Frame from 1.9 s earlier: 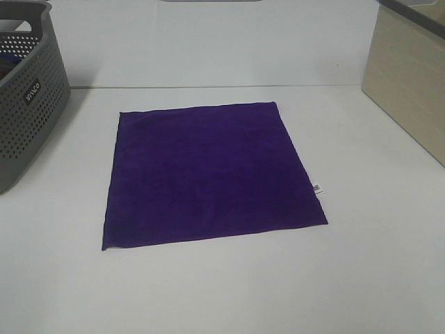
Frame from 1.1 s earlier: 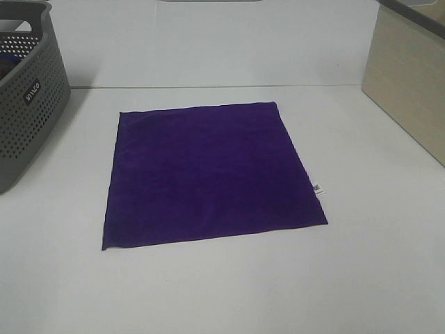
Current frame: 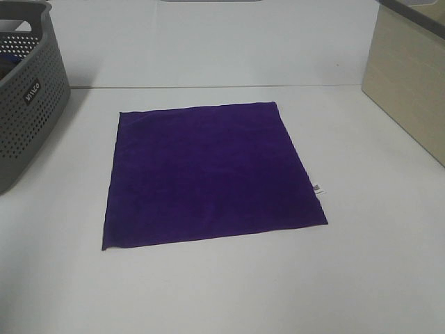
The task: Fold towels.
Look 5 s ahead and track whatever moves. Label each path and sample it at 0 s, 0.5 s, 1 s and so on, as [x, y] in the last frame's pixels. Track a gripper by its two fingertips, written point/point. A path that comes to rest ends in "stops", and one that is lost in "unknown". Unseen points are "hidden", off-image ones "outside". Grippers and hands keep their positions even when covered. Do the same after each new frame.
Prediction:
purple towel: [209, 175] [209, 175] [209, 175] [209, 175] [209, 175] [209, 175] [209, 175] [209, 175] [210, 175] [216, 173] [220, 172]
left gripper: outside outside [88, 197]/[34, 214] [114, 209]/[60, 223] [131, 213]/[76, 227] [134, 206]/[80, 224] [135, 205]/[82, 223] [138, 201]/[86, 224] [161, 199]/[110, 223] [200, 194]/[155, 206] [183, 210]/[174, 214]
right gripper: outside [410, 133]/[444, 153] [379, 132]/[412, 162] [346, 158]/[382, 180] [328, 172]/[367, 192] [316, 174]/[352, 202] [312, 172]/[346, 203] [308, 173]/[342, 202] [283, 178]/[319, 200] [275, 193]/[308, 195] [293, 195]/[300, 196]

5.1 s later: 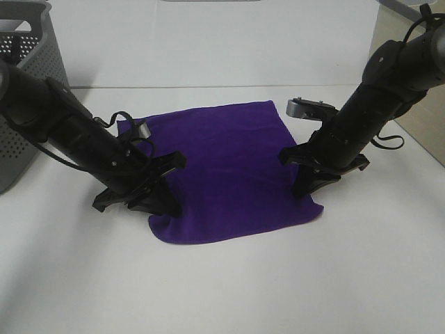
purple towel: [220, 172] [220, 172] [213, 164] [211, 146] [211, 142] [213, 145] [213, 147] [214, 148] [214, 148] [221, 148] [205, 148]
left gripper: [180, 213]/[177, 215] [167, 207]/[163, 209] [139, 174]/[135, 177] [151, 124]/[147, 126] [162, 117]/[158, 119] [158, 125]/[142, 125] [146, 127]/[111, 126] [139, 130]/[90, 129] [150, 131]/[111, 146] [180, 141]/[141, 148] [155, 137]/[139, 140]
right gripper: [296, 195]/[299, 196] [294, 176]/[297, 178] [296, 154]/[299, 156] [291, 133]/[295, 134] [291, 129]/[295, 131] [294, 128]/[308, 129] [296, 123]/[329, 123] [298, 119]/[346, 118] [302, 120]/[351, 119] [307, 127]/[356, 125] [312, 134]/[362, 132]

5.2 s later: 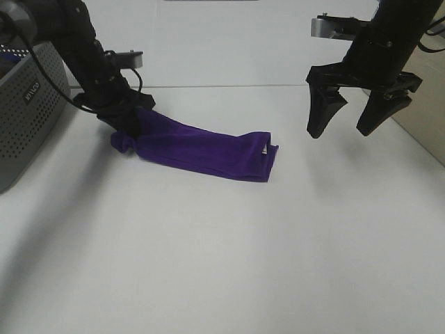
purple towel: [197, 148] [211, 145] [225, 150] [229, 149] [231, 148] stops
left gripper: [138, 134]/[134, 136] [194, 123]/[190, 125] [244, 131]/[240, 133] [208, 99]/[191, 97] [158, 61]/[126, 55] [111, 25]/[65, 15] outside outside outside outside outside
right gripper: [314, 137]/[364, 135] [316, 129]/[367, 127] [322, 109]/[374, 107] [319, 96]/[372, 95] [316, 83]/[368, 85] [316, 71]/[368, 74] [371, 63]/[429, 64] outside outside outside outside

